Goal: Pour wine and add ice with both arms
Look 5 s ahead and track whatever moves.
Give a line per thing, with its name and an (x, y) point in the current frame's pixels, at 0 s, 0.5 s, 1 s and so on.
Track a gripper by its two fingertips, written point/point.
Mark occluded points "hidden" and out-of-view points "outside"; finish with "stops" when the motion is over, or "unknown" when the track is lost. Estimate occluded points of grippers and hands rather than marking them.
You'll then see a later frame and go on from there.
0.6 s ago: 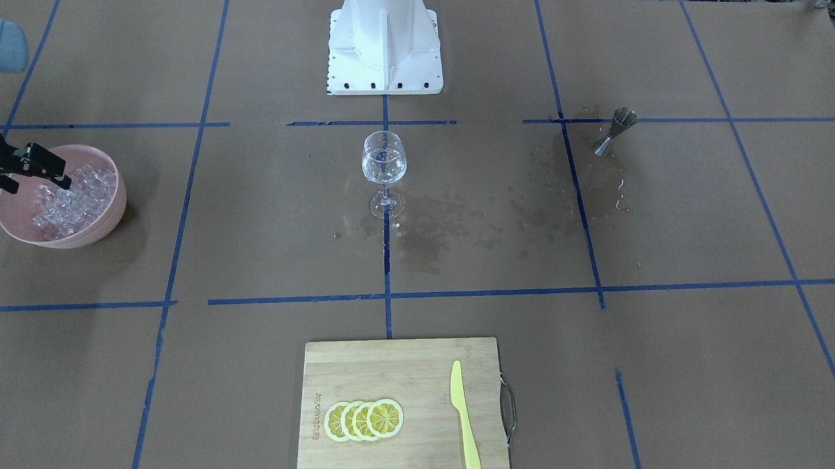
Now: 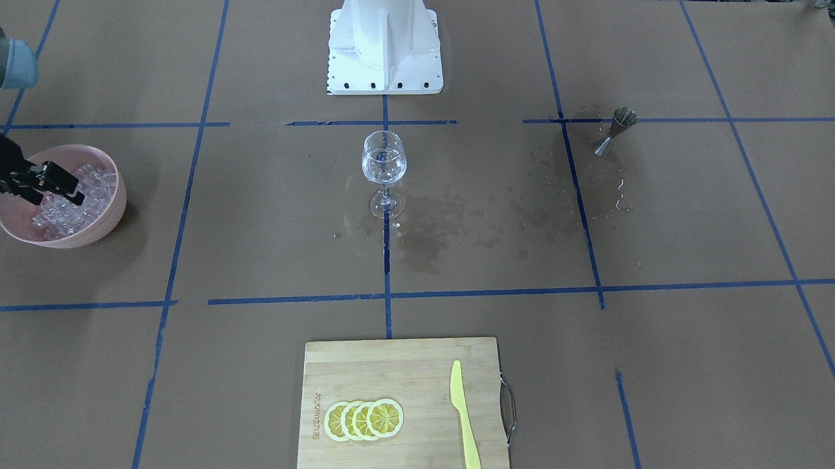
clear ice cube: (65, 206) (81, 201) (97, 197) (156, 185) (276, 162) (381, 144) (383, 157) (384, 165) stops
robot's right gripper: (92, 199)/(51, 198) (89, 201)/(76, 201) (102, 190)/(90, 191) (176, 192)/(163, 193) (333, 165)/(320, 165) (399, 148)/(386, 148) (403, 144)/(390, 144) (405, 145)/(382, 144) (366, 159)/(326, 155) (246, 197)/(194, 193) (107, 221)/(46, 221)

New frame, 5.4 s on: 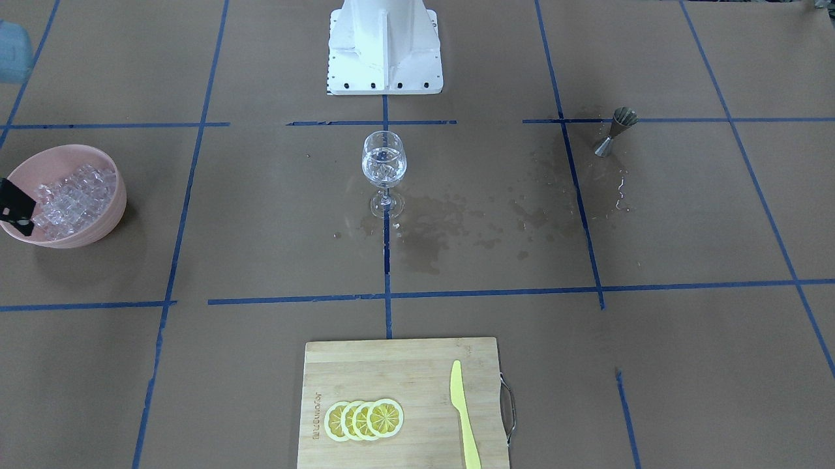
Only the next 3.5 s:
robot's right gripper: (10, 226)/outside outside outside outside stops

